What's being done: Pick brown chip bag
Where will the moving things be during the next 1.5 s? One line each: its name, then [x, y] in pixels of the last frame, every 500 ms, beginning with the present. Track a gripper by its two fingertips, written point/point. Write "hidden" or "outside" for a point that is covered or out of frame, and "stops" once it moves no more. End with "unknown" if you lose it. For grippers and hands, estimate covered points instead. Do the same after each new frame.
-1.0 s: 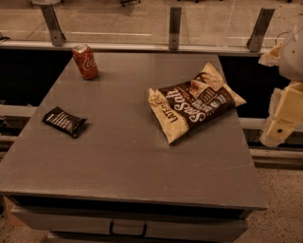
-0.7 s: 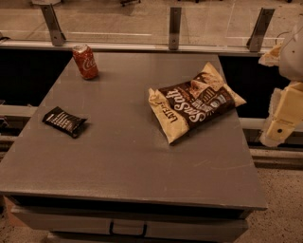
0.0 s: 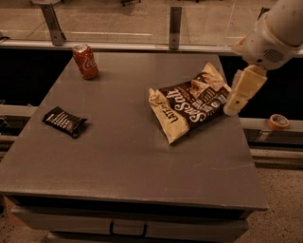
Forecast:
robot gripper: [229, 112]/[233, 50] [208, 100]/[220, 57] [198, 97]/[210, 66] [194, 94]/[202, 73]

